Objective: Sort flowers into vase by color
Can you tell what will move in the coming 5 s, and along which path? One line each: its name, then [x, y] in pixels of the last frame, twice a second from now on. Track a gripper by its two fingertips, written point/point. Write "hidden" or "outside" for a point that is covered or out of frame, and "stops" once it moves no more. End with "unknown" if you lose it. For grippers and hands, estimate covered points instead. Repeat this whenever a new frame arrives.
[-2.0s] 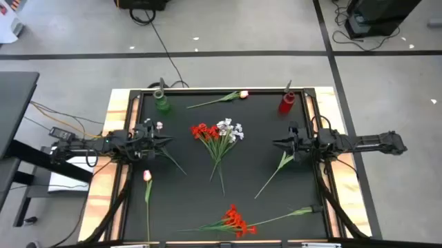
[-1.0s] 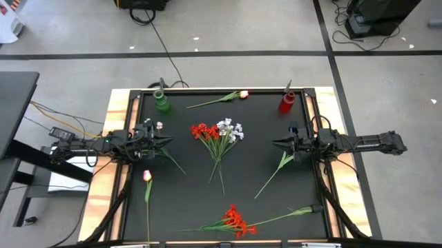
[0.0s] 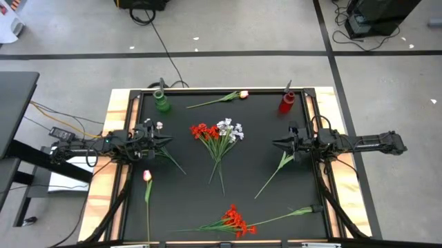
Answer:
left gripper: [173, 138]/[173, 139] [173, 138]/[173, 139] [173, 138]/[173, 139] [173, 138]/[173, 139] [173, 137]/[173, 138] [171, 134]/[171, 135] [172, 134]/[172, 135] [175, 133]/[175, 134] [176, 124]/[176, 126] [180, 123]/[180, 124] [184, 127]/[184, 129]
right gripper: [272, 141]/[272, 143] [272, 141]/[272, 143] [272, 141]/[272, 143] [272, 141]/[272, 143] [272, 141]/[272, 143] [279, 126]/[279, 128] [292, 109]/[291, 111] [284, 111]/[283, 112] [270, 105]/[268, 107] [266, 112]/[264, 116] [268, 129]/[267, 136]

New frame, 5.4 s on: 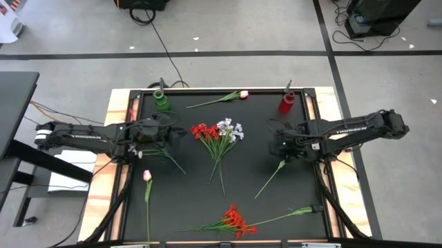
black tulip: [279, 169] [279, 169] [279, 169] [279, 169] [280, 170] [278, 168] [264, 141] [281, 109] [298, 77] [303, 66] [300, 68]
left gripper: [188, 131]/[188, 132] [188, 130]/[188, 132] [187, 129]/[187, 130] [187, 127]/[187, 129] [186, 125]/[186, 126] stops
right gripper: [271, 143]/[269, 152] [278, 147]/[282, 155] [282, 149]/[290, 155] [285, 151]/[290, 154] [286, 152]/[289, 153] [280, 149]/[283, 151] [267, 124]/[269, 125] [283, 98]/[285, 99] [299, 71]/[301, 72] [303, 63]/[305, 64] [300, 66]/[302, 68]

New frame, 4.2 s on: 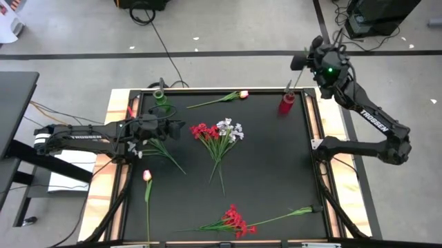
black tulip: [305, 65] [302, 67] [299, 69] [295, 73] [291, 78] stops
left gripper: [186, 123]/[186, 124] [186, 122]/[186, 123] [186, 122]/[186, 123] [186, 120]/[186, 121] [186, 117]/[187, 119] [179, 113]/[183, 118] [172, 116]/[176, 122] [166, 122]/[169, 128] [175, 140]/[176, 148] [194, 171]/[189, 179] [198, 203]/[188, 210]
right gripper: [305, 61]/[307, 62] [302, 64]/[304, 65] [298, 68]/[300, 69] [293, 72]/[297, 73] [286, 77]/[294, 81] [271, 94]/[278, 99] [233, 116]/[237, 124] [218, 133]/[223, 142] [218, 140]/[223, 148] [236, 150]/[239, 161] [253, 170]/[254, 181]

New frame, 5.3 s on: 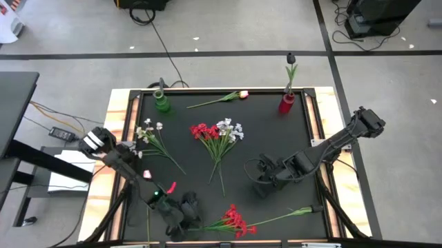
red flower bunch: [223, 223] [223, 223] [224, 222] [225, 219] [225, 186] [226, 163] [226, 137] [221, 113] [227, 118] [230, 118] [233, 111]
left gripper: [200, 218]/[190, 225] [206, 225]/[198, 233] [204, 224]/[203, 227] [207, 221]/[205, 223] [211, 189]/[211, 192] [213, 166]/[213, 168] [213, 142]/[213, 144] [211, 128]/[211, 130] [217, 133]/[217, 135] [222, 135]/[222, 138] [216, 126]/[215, 134]
right gripper: [256, 178]/[259, 188] [258, 187]/[261, 196] [258, 187]/[261, 197] [258, 187]/[261, 197] [256, 185]/[259, 195] [247, 177]/[247, 185] [239, 170]/[237, 178] [231, 153]/[229, 160] [227, 141]/[225, 147] [223, 131]/[223, 135] [226, 123]/[226, 126]

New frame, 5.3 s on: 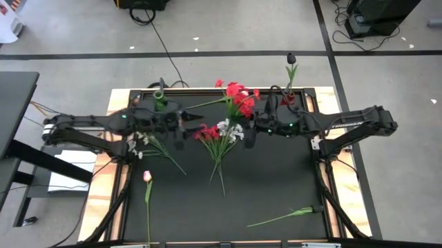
red flower bunch: [237, 107] [251, 99] [275, 87] [309, 70] [310, 64] [308, 62] [300, 67] [296, 73] [298, 81] stops
left gripper: [205, 116]/[204, 128] [182, 107]/[184, 118] stops
right gripper: [231, 118]/[231, 121] [245, 110]/[245, 112] [270, 99]/[270, 101] [304, 83]/[303, 85] [303, 77]/[303, 79] [301, 74]/[300, 76] [295, 77]/[295, 79] [294, 77]/[293, 81] [299, 72]/[296, 80] [302, 67]/[296, 73] [281, 85]/[276, 94]

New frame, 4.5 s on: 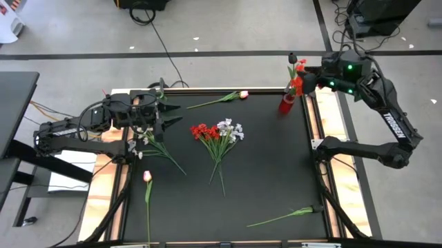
black tulip: [289, 215] [289, 215] [289, 215] [289, 215] [289, 215] [289, 215] [290, 217] [290, 219] [282, 211] [253, 180] [233, 175]
right gripper: [302, 67]/[296, 73] [281, 85]/[276, 94] [260, 103]/[256, 115] [249, 133]/[246, 148] [255, 181]/[251, 198] [266, 210]/[265, 225] [272, 217]/[271, 227] [277, 219]/[277, 223] [269, 209]/[269, 211] [252, 178]/[253, 180] [232, 174]/[233, 176]

